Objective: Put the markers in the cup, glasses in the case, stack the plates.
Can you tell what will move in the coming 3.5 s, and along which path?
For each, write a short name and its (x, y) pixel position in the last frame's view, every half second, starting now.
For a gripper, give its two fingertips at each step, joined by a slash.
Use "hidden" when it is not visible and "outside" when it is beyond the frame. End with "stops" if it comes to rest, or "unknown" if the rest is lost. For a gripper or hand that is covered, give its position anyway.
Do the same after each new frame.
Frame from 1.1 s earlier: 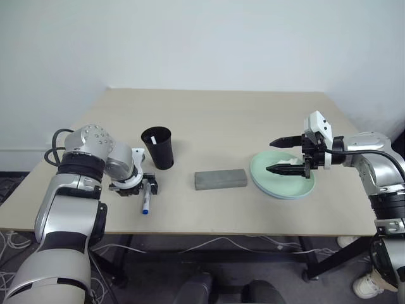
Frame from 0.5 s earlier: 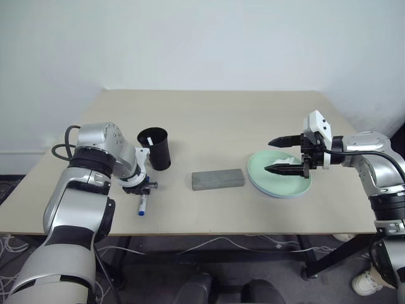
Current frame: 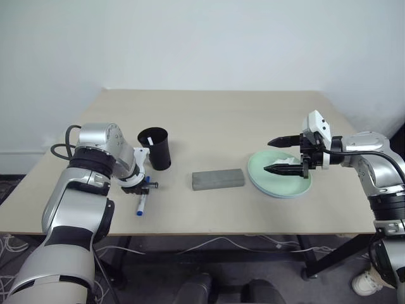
white marker with blue cap: (144, 196) (165, 202) (183, 156) (151, 98) (144, 99) (148, 107) (154, 126) (156, 146)
left gripper: (140, 192)/(147, 193) (166, 197)/(170, 201) (183, 152)/(187, 157) (148, 97)/(156, 100) (140, 98)/(148, 100) (144, 106)/(152, 107) (147, 111)/(159, 117) (144, 108)/(165, 120)

